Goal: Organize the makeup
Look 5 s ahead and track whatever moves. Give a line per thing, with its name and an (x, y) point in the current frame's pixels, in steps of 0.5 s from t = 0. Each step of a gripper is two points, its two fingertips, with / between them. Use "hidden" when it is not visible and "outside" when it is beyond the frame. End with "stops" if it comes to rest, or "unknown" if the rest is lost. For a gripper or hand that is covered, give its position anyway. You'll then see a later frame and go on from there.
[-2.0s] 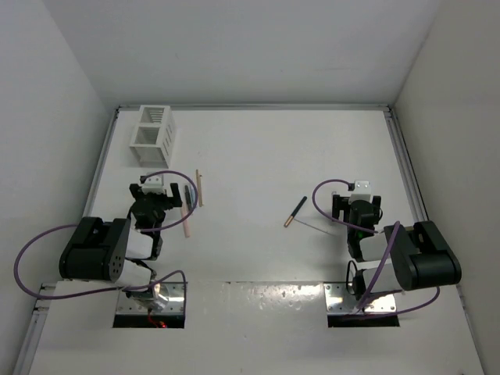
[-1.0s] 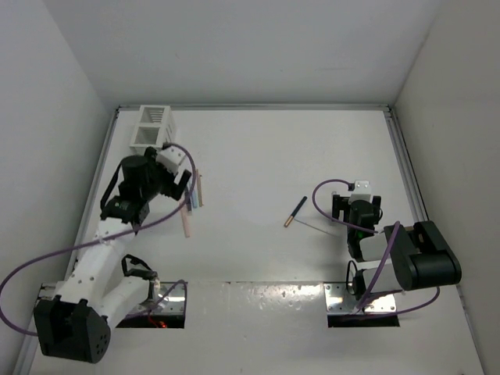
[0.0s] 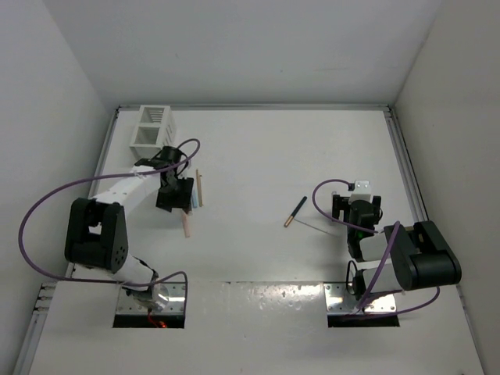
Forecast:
pink makeup tube: (185, 221) (183, 221) (179, 221) (170, 182) hidden hidden hidden (150, 116) stops
robot's left gripper: (172, 211)/(187, 212) (176, 219)/(189, 221) (178, 220)/(179, 220) (167, 199)/(169, 199) (147, 67)/(149, 67) (150, 89)/(152, 89) (148, 109)/(160, 108) (143, 89)/(159, 91) (189, 185)/(199, 188) (191, 200)/(196, 200) (188, 197)/(196, 197)

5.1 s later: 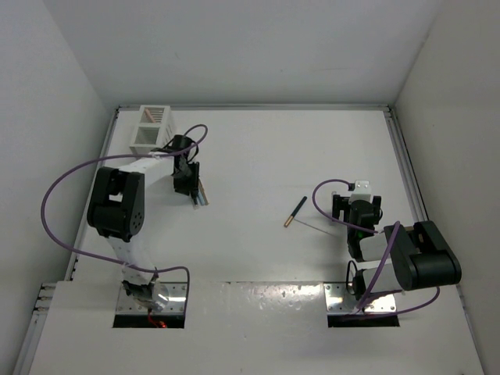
dark green tube with clear cap: (194, 195) (188, 194) hidden hidden hidden hidden (159, 116) stops
short thin white brush: (205, 189) (211, 187) (219, 184) (227, 182) (231, 181) (227, 182) (228, 181) stops
clear tube with black cap: (334, 203) (334, 203) (333, 203) (331, 203) (317, 200) (315, 199) (322, 201) (330, 203) (341, 205) (352, 207) (362, 209)
robot's left gripper: (189, 194)/(197, 194) (188, 193)/(191, 193) (183, 168)/(186, 168) (151, 70)/(154, 70) (154, 100)/(157, 100) (149, 111)/(165, 113) (151, 88)/(167, 96) (193, 174)/(203, 182) (188, 171)/(199, 178) stops
robot's right gripper: (340, 206)/(367, 207) (340, 206)/(367, 207) (340, 206)/(367, 207) (333, 205)/(360, 201) (329, 194)/(356, 190) (329, 200)/(356, 197) (332, 205)/(359, 202) (335, 212)/(360, 210) (334, 195)/(344, 196) (339, 214)/(353, 216) (345, 216)/(361, 222)

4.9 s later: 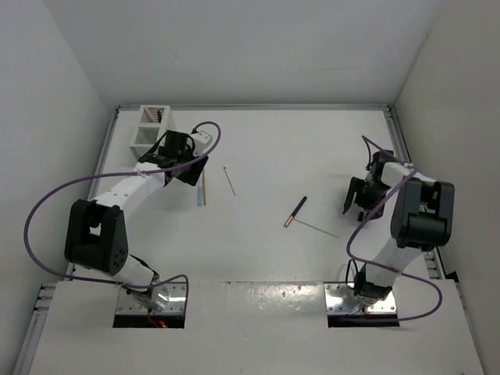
clear tube with black cap: (362, 209) hidden (363, 209) (363, 209) hidden (254, 147) (225, 155) (221, 154) (203, 140) hidden hidden
robot's left gripper: (186, 172)/(197, 178) (181, 171)/(193, 177) (183, 171)/(194, 177) (182, 171)/(193, 177) (187, 148)/(197, 157) (217, 129)/(224, 142) (223, 141)/(227, 152) (226, 146)/(227, 147) (195, 121)/(197, 122) (149, 98)/(151, 99) (149, 99)/(153, 100)
robot's right gripper: (345, 213)/(364, 220) (350, 219)/(358, 222) (351, 215)/(368, 227) (357, 213)/(364, 218) (343, 194)/(345, 195) (242, 161)/(243, 159) (225, 162)/(226, 160) (222, 162)/(222, 161) (232, 158)/(248, 146) (255, 159)/(274, 152) (264, 165)/(283, 161)

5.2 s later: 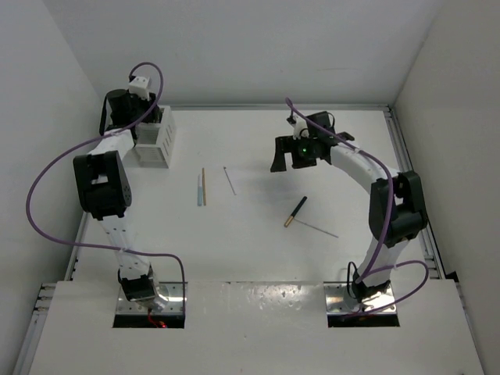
long thin silver brush: (316, 228) (316, 228) (316, 226) (318, 223) (305, 197) (254, 152) (221, 147) (208, 144) (186, 140) (148, 132) (146, 135)
robot's left gripper: (148, 105)/(158, 108) (141, 108)/(154, 112) (140, 113)/(154, 119) (140, 119)/(154, 124) (163, 125)/(177, 134) (220, 132)/(226, 144) (217, 130)/(223, 138) (220, 131)/(221, 132) (189, 119)/(189, 120) (137, 105)/(137, 106) (138, 117)/(149, 119)
robot's right gripper: (273, 169)/(294, 166) (306, 216)/(320, 210) (315, 233)/(328, 227) (322, 232)/(323, 231) (326, 212)/(327, 212) (240, 158)/(241, 158) (224, 155)/(224, 155) (217, 160)/(217, 159) (215, 158)/(233, 146) (237, 168)/(257, 158) (271, 180)/(297, 175)

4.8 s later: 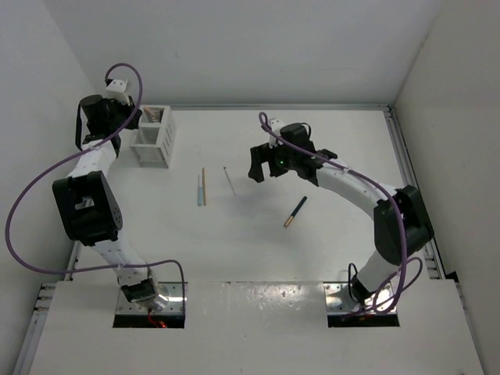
long thin silver brush: (143, 134) (151, 137) (153, 137) hidden hidden hidden (153, 137) stops
black and gold makeup pen: (295, 212) (295, 212) (297, 212) (284, 189) (240, 144) (230, 149) (209, 136) (178, 122) (157, 114) stops
robot's left gripper: (140, 111)/(140, 111) (131, 123)/(148, 126) (128, 119)/(146, 123) (202, 133)/(214, 143) (231, 141)/(242, 156) (234, 148)/(235, 148) (221, 141)/(222, 142) (155, 92)/(157, 92) (155, 96)/(158, 97) (142, 104)/(154, 106) (138, 97)/(151, 100)
robot's right gripper: (250, 173)/(272, 164) (294, 194)/(313, 196) (300, 203)/(306, 205) (289, 187)/(290, 188) (236, 125)/(237, 125) (233, 137)/(234, 137) (232, 128)/(251, 128) (262, 139)/(285, 140) (260, 151)/(283, 149) (230, 176)/(242, 170) (236, 186)/(238, 185)

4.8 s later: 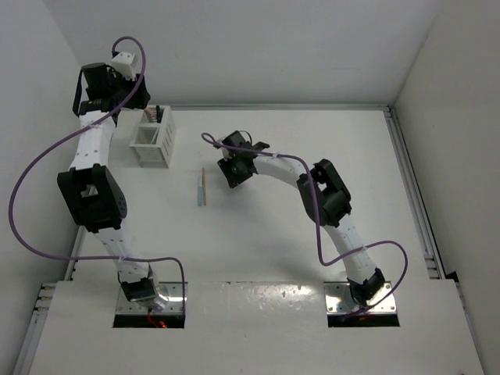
short thin white brush: (230, 180) (231, 180) (228, 140) (218, 139) (215, 139) (190, 128) (155, 128) (145, 134) hidden hidden hidden
robot's left gripper: (135, 93)/(149, 97) (148, 107)/(160, 111) (193, 112)/(202, 117) (207, 119)/(215, 123) (215, 123)/(216, 124) (207, 120)/(207, 120) (148, 107)/(149, 107) (144, 122)/(153, 125) (132, 100)/(156, 112) (175, 113)/(195, 127) (191, 193)/(204, 199)
robot's right gripper: (232, 185)/(239, 181) (238, 185)/(239, 185) (235, 149)/(236, 149) (219, 144)/(220, 143) (216, 144)/(217, 143) (207, 150)/(230, 142) (229, 161)/(252, 153) (234, 166)/(257, 158) (240, 169)/(263, 160) (262, 182)/(286, 175) (272, 186)/(293, 181)

